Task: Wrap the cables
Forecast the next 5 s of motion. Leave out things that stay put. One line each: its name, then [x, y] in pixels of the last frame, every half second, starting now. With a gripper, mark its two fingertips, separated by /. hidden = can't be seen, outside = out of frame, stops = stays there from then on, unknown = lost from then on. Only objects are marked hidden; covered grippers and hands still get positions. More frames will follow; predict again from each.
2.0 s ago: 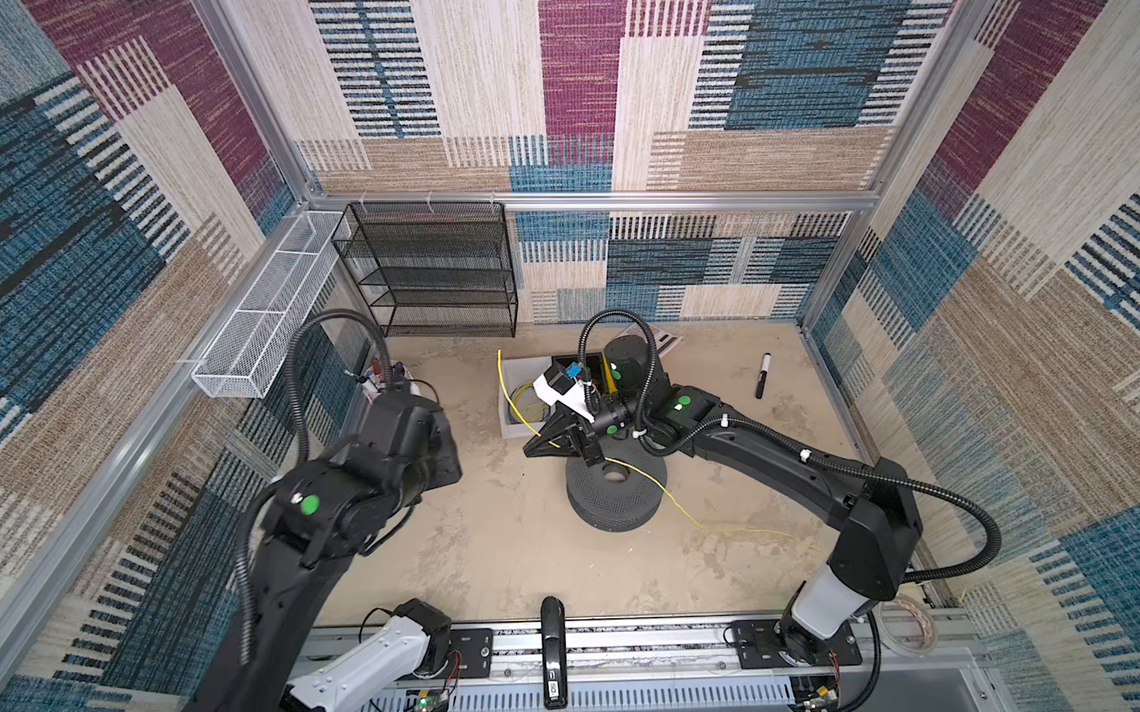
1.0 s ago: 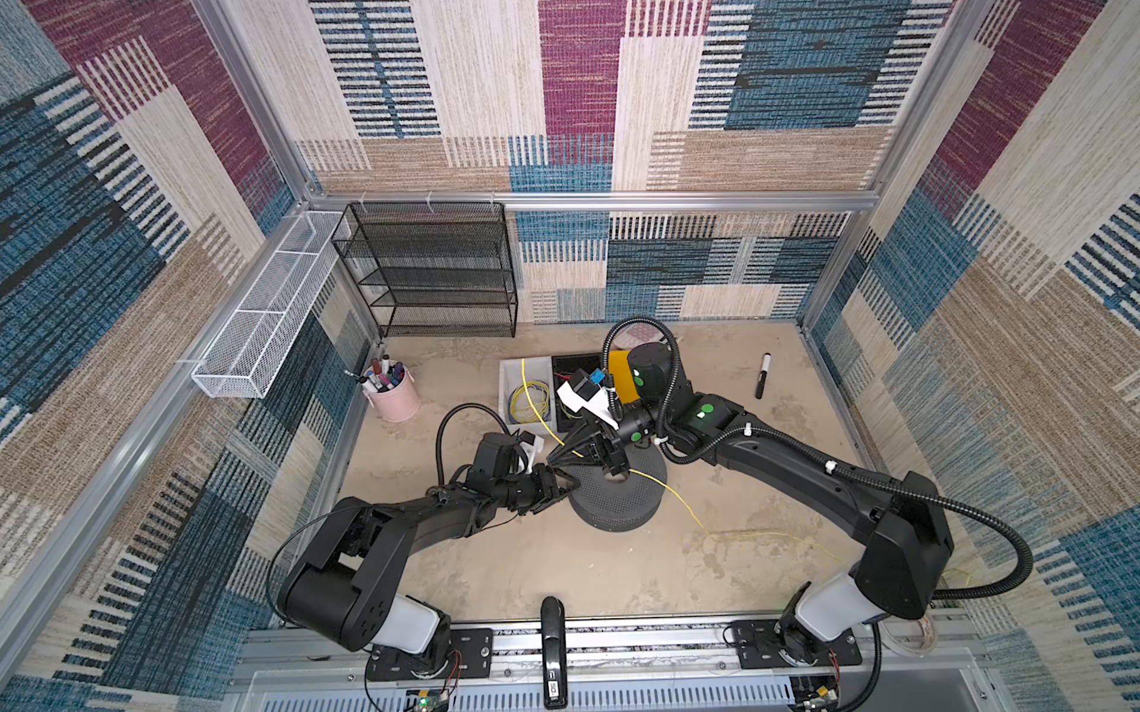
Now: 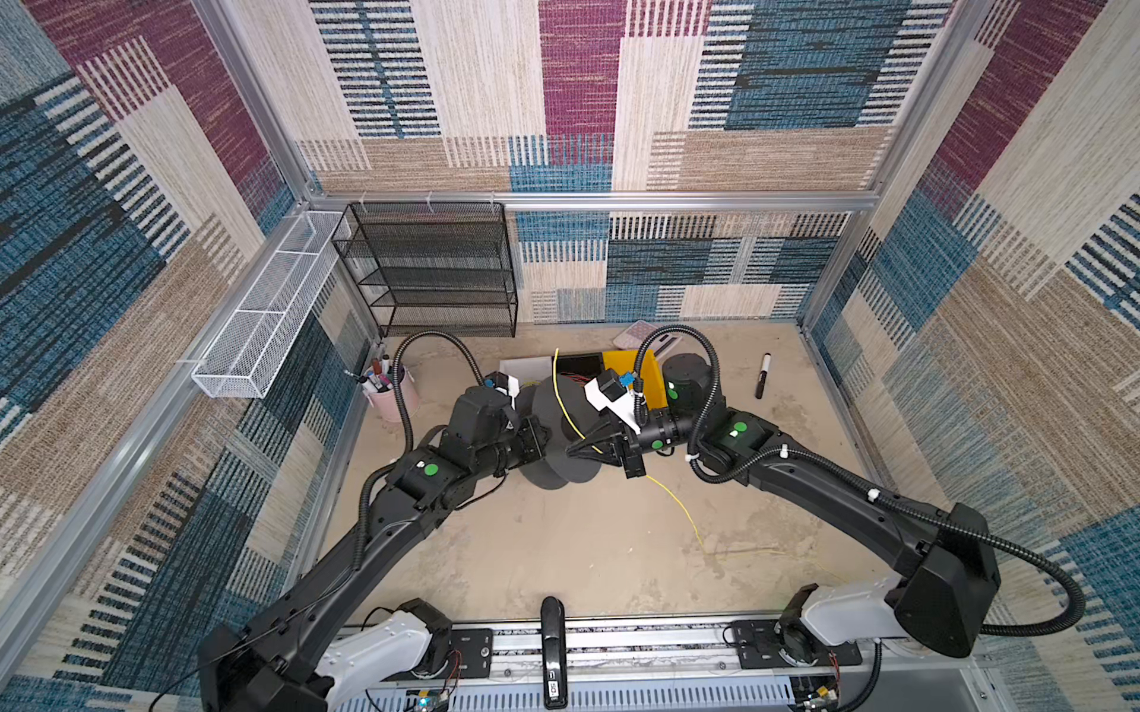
grey spool: [561, 433] [533, 466] [543, 468] [550, 470] [550, 481] [552, 477] [550, 465] [549, 457] [547, 452] stops
yellow cable: [661, 486] [679, 495] [684, 497] [688, 502] [680, 529] [680, 529] [673, 532] [675, 534] [679, 538] [683, 542] [687, 545]
robot's left gripper: [549, 434]/[551, 433] [541, 456]/[543, 456] [559, 458]/[561, 458] [550, 453]/[576, 449] [506, 479]/[529, 477] [513, 492]/[539, 490] [507, 480]/[535, 476] [511, 455]/[539, 452] [518, 439]/[545, 436] [525, 433]/[542, 432] [530, 433]/[538, 432]
robot's right gripper: [568, 451]/[568, 450] [590, 442]/[590, 441] [602, 442]/[602, 441] [595, 444]/[595, 443] [565, 497]/[565, 496] [554, 494]/[554, 494] [557, 496]/[558, 496] [548, 484]/[549, 484] stops

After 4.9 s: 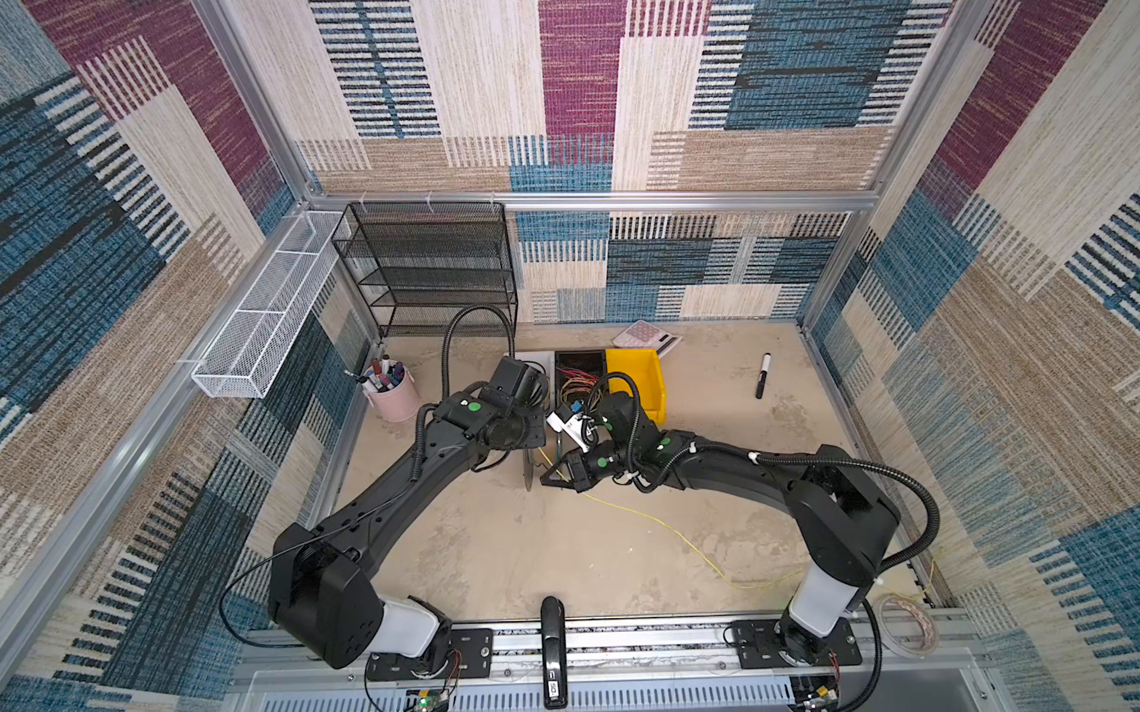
grey spool: [545, 445] [546, 444] [542, 452] [535, 455] [539, 439] [538, 432] [535, 427] [538, 430] [544, 440] [550, 451] [543, 469]
yellow cable: [688, 541] [686, 560] [679, 575] [692, 563] [695, 547] [695, 539] [695, 532] [695, 517] [695, 518] [695, 520] [687, 537]
robot's left gripper: [527, 433]/[538, 432] [534, 432]/[536, 432] [525, 440]/[527, 440] [509, 455]/[511, 454] [510, 439]/[512, 439] [510, 436]/[512, 436] [507, 430]/[509, 429] [512, 434]/[514, 433] [522, 443]/[524, 443] [517, 451]/[519, 450] [511, 465]/[513, 465]
robot's right gripper: [542, 481]/[543, 481] [541, 484]/[541, 484] [549, 499]/[559, 491] [602, 526]/[611, 516] [615, 562]/[622, 565] [619, 529]/[628, 540] [627, 530]/[635, 545] [636, 499]/[645, 516] [638, 492]/[643, 502] [629, 495]/[638, 507] [617, 504]/[631, 502]

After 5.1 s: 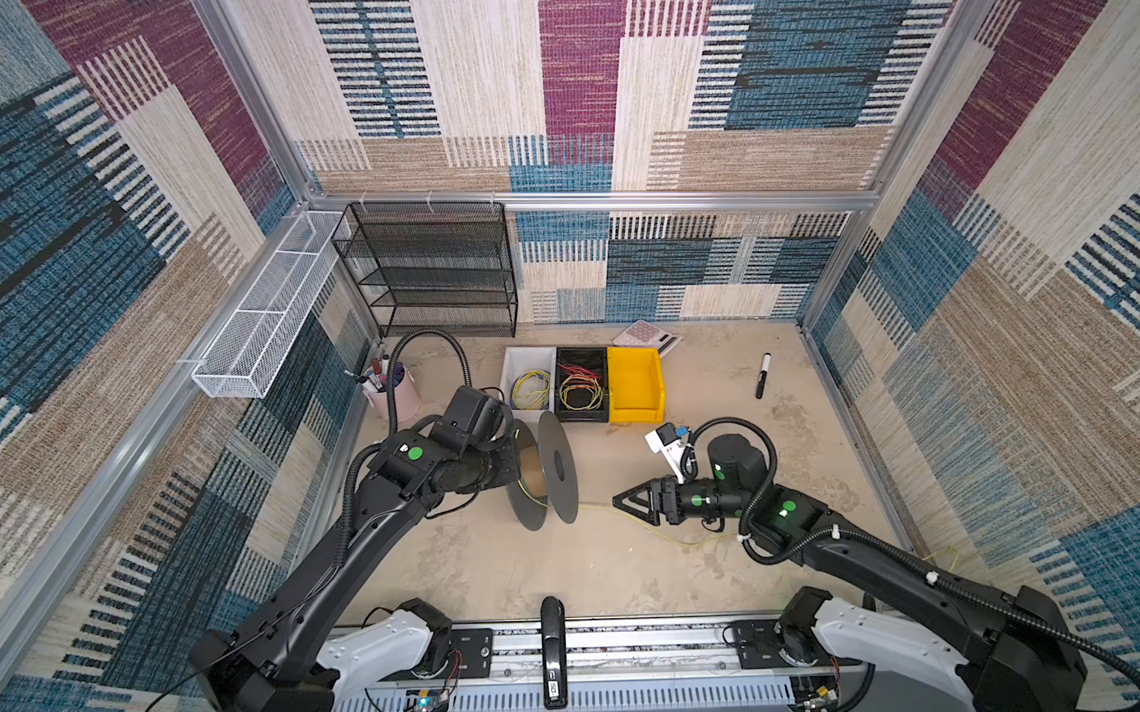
yellow cable: [686, 539] [686, 546] [686, 566] [686, 565] [685, 568] stops
robot's left gripper: [511, 466]/[513, 466] [509, 461]/[511, 460] [513, 457]/[514, 457] [513, 460]/[515, 460] [514, 460]/[516, 459] [514, 462]/[516, 462] [515, 464]/[516, 463] [519, 461]/[521, 460] [522, 463]/[525, 463] [512, 465]/[537, 463] [511, 441]/[539, 439]
robot's right gripper: [614, 501]/[629, 496] [600, 506]/[619, 487] [594, 522]/[610, 502] [588, 510]/[602, 488] [577, 535]/[586, 514] [577, 531]/[577, 528] stops

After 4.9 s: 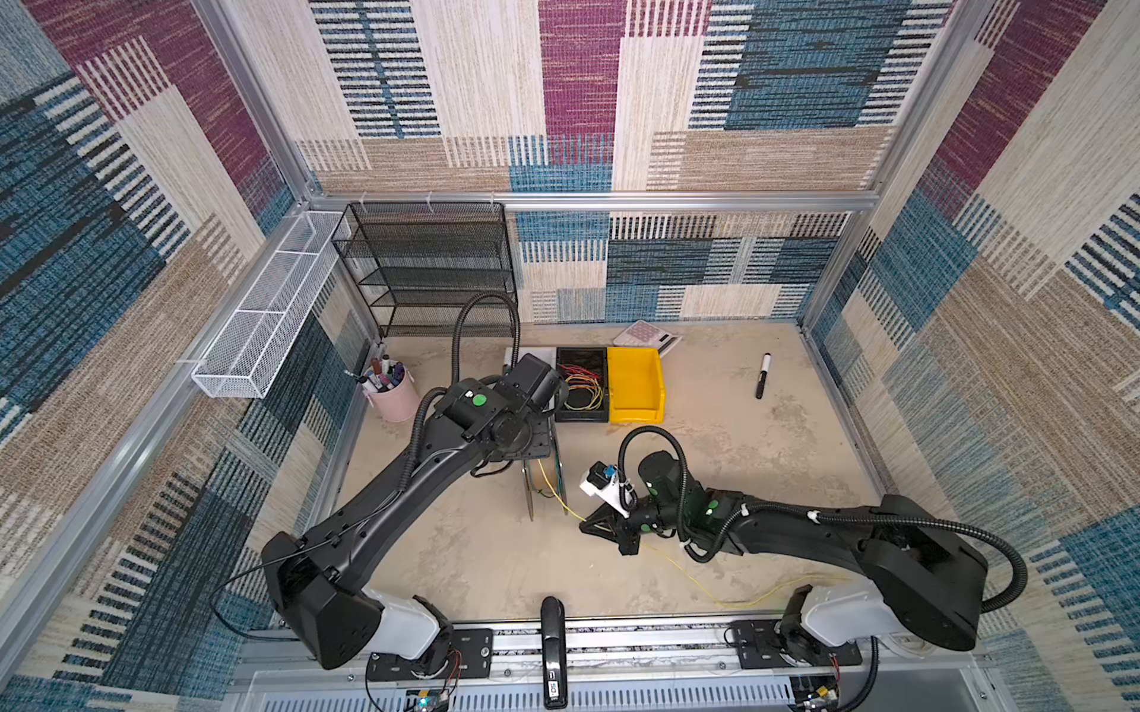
yellow cable: [682, 575] [682, 575] [682, 575] [682, 575] [682, 575] [681, 575] [680, 575] [670, 582] [658, 568] [662, 544] [666, 521]
robot's right gripper: [581, 529]/[582, 528] [580, 527]/[580, 526] [580, 530]/[580, 529] [579, 530]/[580, 528] [577, 528]/[577, 527] [576, 531]/[576, 530] [575, 532]/[576, 530] [575, 538]/[580, 517] [621, 538]/[628, 514] [635, 566]/[641, 570] [653, 521]/[658, 536]

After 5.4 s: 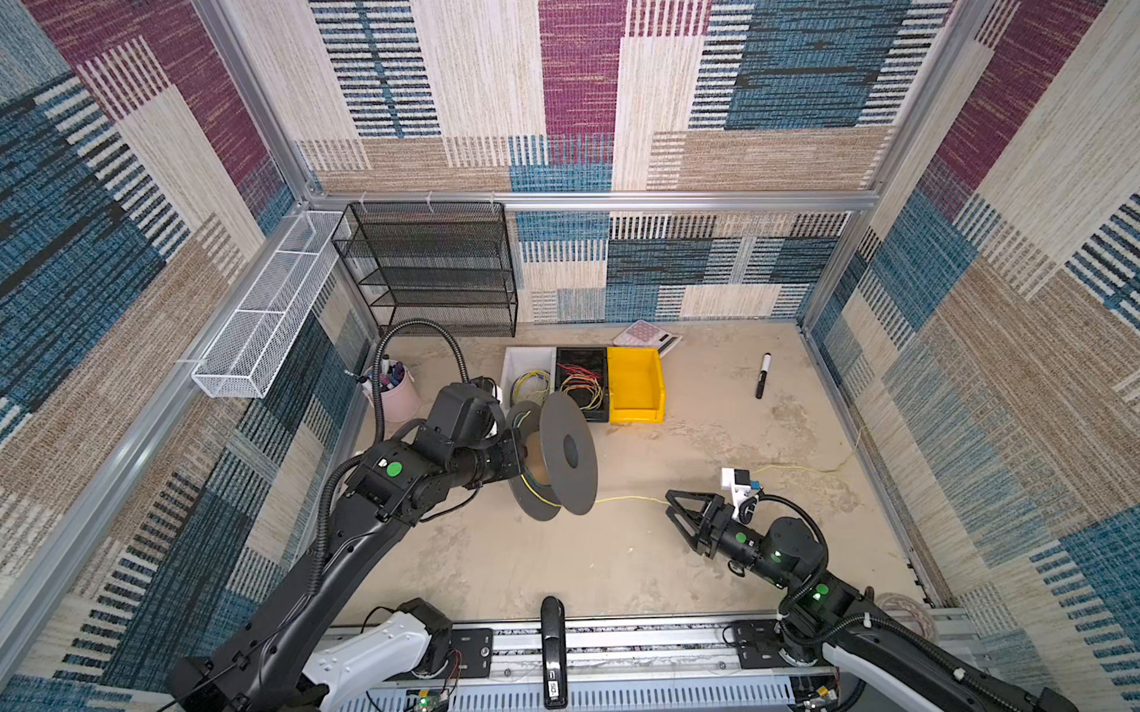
grey spool: [552, 456] [565, 477] [570, 502] [568, 504] [569, 471] [568, 446] [564, 451] [554, 465] [541, 443] [525, 405] [536, 381]
yellow cable: [670, 500] [670, 500] [645, 562] [636, 577] [640, 542] [648, 519] [663, 484] [664, 447] [704, 438] [705, 460] [698, 506]
robot's left gripper: [524, 453]/[527, 452] [536, 469]/[539, 469] [539, 486]/[541, 487] [538, 485]/[541, 486] [542, 448]/[545, 449] [541, 434]/[543, 434] [534, 436]/[536, 436] [523, 464]/[525, 466] [506, 438]/[509, 440] [504, 398]/[507, 400] [496, 373]/[499, 375]
robot's right gripper: [667, 496]/[667, 511] [666, 501]/[667, 506] [673, 460]/[673, 460] [642, 448]/[652, 444] [647, 524]/[657, 509] [647, 547]/[655, 534] [651, 493]/[651, 493] [609, 389]/[610, 388] [580, 399]/[580, 399] [569, 412]/[567, 410] [562, 457]/[559, 454]

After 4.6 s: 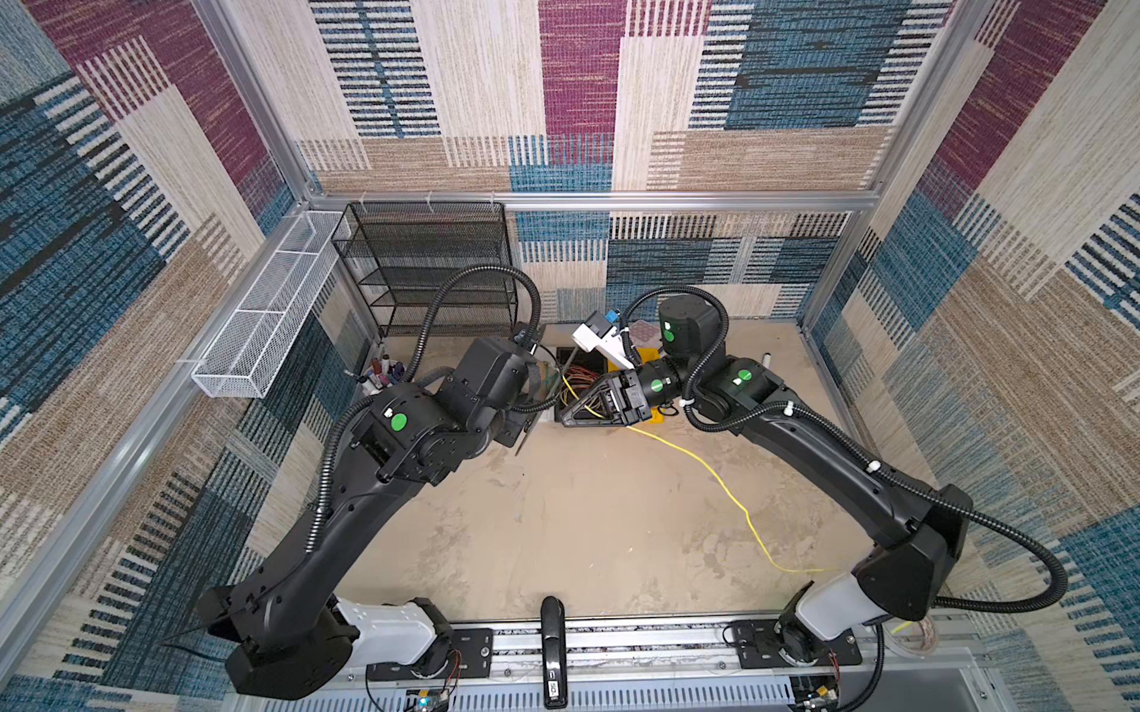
grey spool: [520, 395] [541, 376] [550, 370] [547, 370] [542, 367] [542, 363] [562, 409] [573, 461] [570, 449] [570, 400] [563, 362]
yellow cable: [705, 466] [695, 520] [664, 548] [628, 535] [609, 516] [628, 486] [666, 462] [684, 461] [701, 468] [705, 461] [665, 441]
robot's left gripper: [501, 392]/[504, 394] [500, 371]/[504, 372] [525, 376]/[528, 377] [521, 383]/[523, 382] [511, 378]/[513, 376] [502, 367]/[503, 366] [516, 411]/[517, 411] [546, 470]/[548, 472] [544, 444]/[546, 446] [559, 399]/[562, 401] [540, 365]/[543, 366]
robot's right gripper: [563, 422]/[561, 420] [566, 459]/[565, 457] [549, 503]/[549, 502] [571, 520]/[571, 520] [581, 551]/[581, 550] [610, 509]/[610, 508] [645, 467]/[646, 467] [650, 431]/[651, 431] [647, 431]/[647, 431] [626, 432]/[625, 432] [615, 478]/[613, 477]

